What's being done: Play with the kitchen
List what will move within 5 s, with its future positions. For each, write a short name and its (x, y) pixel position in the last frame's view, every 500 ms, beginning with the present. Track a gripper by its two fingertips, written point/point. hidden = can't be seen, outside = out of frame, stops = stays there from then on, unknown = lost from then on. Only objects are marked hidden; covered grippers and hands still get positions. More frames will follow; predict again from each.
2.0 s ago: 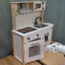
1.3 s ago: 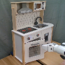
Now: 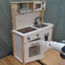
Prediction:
gripper: (42, 42)/(47, 43) (41, 41)/(46, 42) (40, 39)/(46, 40) (40, 37)/(46, 38) (40, 35)/(46, 37) (40, 34)/(45, 35) (39, 34)/(45, 34) (39, 34)/(44, 33) (39, 34)/(44, 33) (40, 36)/(44, 35) (39, 37)/(44, 36)

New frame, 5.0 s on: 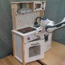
white toy oven door with window: (35, 51) (35, 51) (35, 51) (35, 51) (35, 51) (35, 51) (35, 51) (35, 52) (36, 53) (36, 53) (36, 53)
gripper: (39, 37)/(44, 36) (40, 37)/(42, 37) (41, 37)/(41, 37) (40, 39)/(40, 39) (40, 40)/(40, 40) (40, 42)/(40, 42) (39, 43)/(39, 43) (38, 45)/(38, 45) (37, 45)/(37, 45) (38, 46)/(38, 46) (38, 45)/(38, 45)

